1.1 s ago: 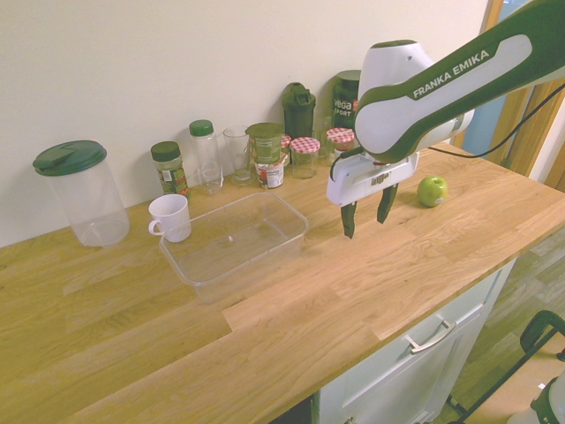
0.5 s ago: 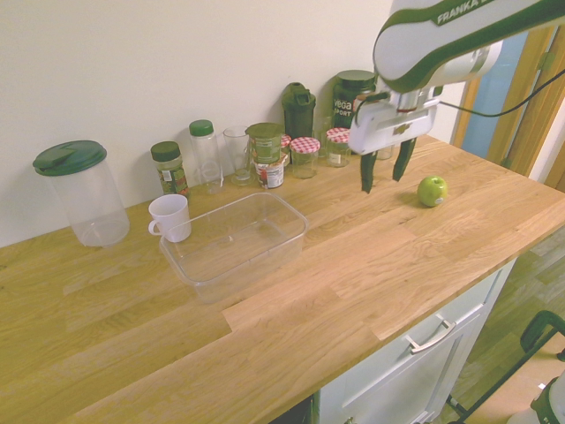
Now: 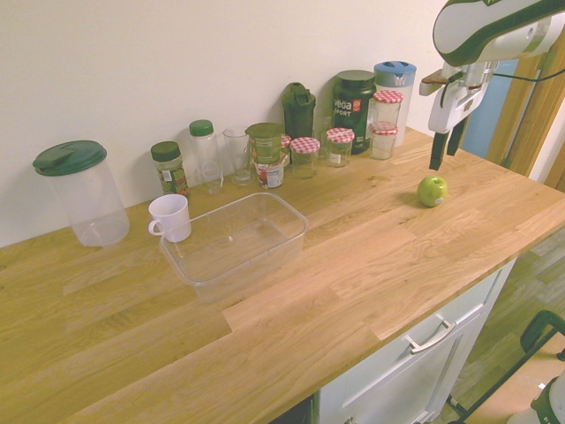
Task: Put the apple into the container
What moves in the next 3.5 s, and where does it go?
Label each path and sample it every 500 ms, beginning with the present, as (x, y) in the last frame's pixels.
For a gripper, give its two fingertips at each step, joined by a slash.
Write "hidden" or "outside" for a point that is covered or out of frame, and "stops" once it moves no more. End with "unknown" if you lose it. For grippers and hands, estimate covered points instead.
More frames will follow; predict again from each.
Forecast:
green apple: (433, 192) (433, 192) (433, 192) (429, 186) (420, 168) (297, 194) (253, 234) (250, 240)
robot gripper: (434, 169)/(451, 155) (439, 186)/(452, 171) (430, 196)/(444, 180) (421, 196)/(436, 181) (412, 179)/(429, 164) (284, 209)/(311, 191) (240, 250)/(268, 231) (236, 253)/(268, 234)

